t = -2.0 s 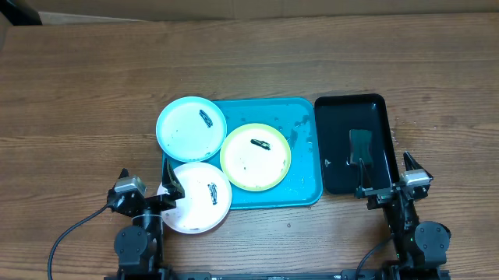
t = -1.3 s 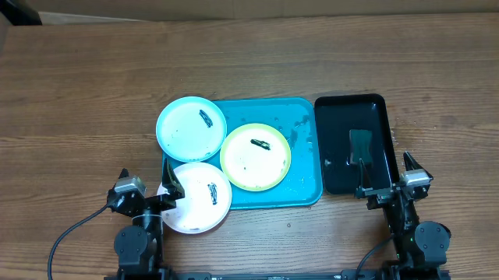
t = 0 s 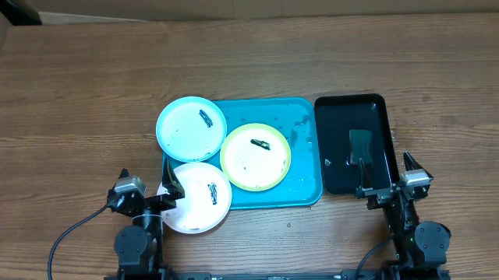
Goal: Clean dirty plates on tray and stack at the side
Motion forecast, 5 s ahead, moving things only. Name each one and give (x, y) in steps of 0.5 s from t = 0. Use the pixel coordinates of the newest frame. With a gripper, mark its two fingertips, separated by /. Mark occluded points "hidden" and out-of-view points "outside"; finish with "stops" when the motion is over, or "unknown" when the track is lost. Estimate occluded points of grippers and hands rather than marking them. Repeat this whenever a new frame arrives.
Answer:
robot's left gripper: (128, 170)/(166, 160) (128, 169)/(166, 160) (153, 163)/(189, 164) (149, 155)/(189, 160) (168, 146)/(200, 141) (207, 150)/(209, 149) (214, 160)/(224, 158) (220, 167)/(226, 166) (224, 165)/(224, 165) (227, 151)/(230, 151) (222, 158)/(236, 158)
robot's right gripper: (360, 161)/(404, 154) (361, 161)/(404, 154) (354, 162)/(397, 149) (365, 150)/(413, 130) (336, 116)/(370, 113) (331, 123)/(360, 126) (342, 130)/(370, 134) (341, 133)/(368, 137) (341, 132)/(368, 136) (339, 134)/(370, 138) (339, 135)/(371, 140)

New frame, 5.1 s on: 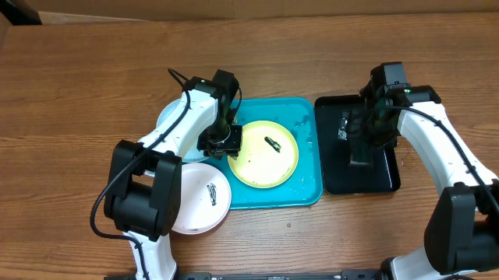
robot's right gripper: (339, 135)/(371, 140) (339, 136)/(371, 140) (340, 137)/(373, 141) (343, 149)/(375, 152) (346, 150)/(370, 153) (347, 156)/(372, 159) (359, 164)/(360, 164) (353, 157)/(368, 159) (348, 151)/(372, 154) (347, 148)/(373, 152) (355, 155)/(367, 157)

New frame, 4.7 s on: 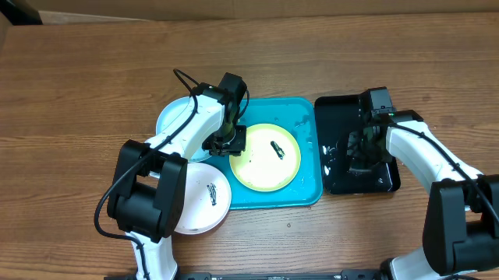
green sponge: (360, 154) (360, 154) (360, 154) (360, 152) (360, 149) (360, 146) (355, 140) (351, 135) (337, 134) (294, 131) (286, 137)
robot's right gripper: (353, 153)/(369, 156) (355, 155)/(367, 157) (355, 155)/(367, 157) (356, 154)/(366, 156) (362, 156)/(362, 156) (361, 146)/(361, 146) (363, 140)/(363, 140) (352, 136)/(352, 136) (338, 131)/(338, 131) (296, 133)/(296, 133) (289, 133)/(289, 133)

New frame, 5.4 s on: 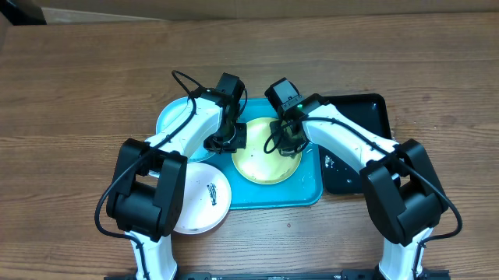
green sponge: (288, 141) (282, 143) (274, 144) (261, 154) (252, 146) (252, 142) (264, 127) (311, 130) (355, 139) (354, 147) (354, 148)
robot's right gripper: (289, 139)/(289, 139) (280, 143)/(280, 143) (271, 148)/(271, 148) (255, 159)/(255, 159) (250, 146)/(250, 146) (252, 142)/(252, 142) (267, 128)/(267, 128) (328, 121)/(328, 121) (356, 142)/(356, 142) (343, 140)/(371, 145) (388, 109)/(424, 125)

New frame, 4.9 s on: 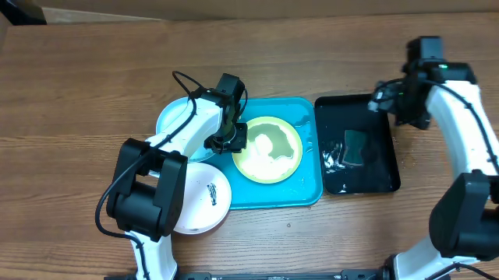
yellow plate: (267, 150) (267, 150) (270, 154) (273, 137) (292, 104) (339, 104) (347, 101) (352, 85) (356, 76) (358, 71) (358, 70)
robot's left gripper: (230, 150)/(237, 150) (232, 152)/(235, 152) (236, 154)/(236, 154) (234, 130)/(234, 130) (256, 101)/(256, 101) (303, 98)/(303, 98) (309, 96)/(309, 96) (316, 74)/(316, 74) (334, 61)/(334, 61) stops
robot's right gripper: (376, 109)/(410, 121) (405, 108)/(441, 127) stops

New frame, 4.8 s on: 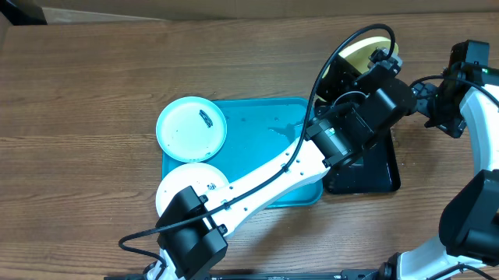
yellow plate: (359, 70) (358, 71) (348, 110) (240, 75) (121, 92) (98, 120) (103, 125) stops
robot's left gripper: (334, 58)/(334, 58) (335, 59)/(335, 59) (315, 90)/(315, 90) (203, 78)/(203, 78) (86, 115)/(86, 115) (68, 140)/(68, 140) (77, 148)/(78, 146) (80, 146)/(98, 126) (129, 122)/(149, 109) (153, 123)/(168, 117) (159, 129)/(170, 125)

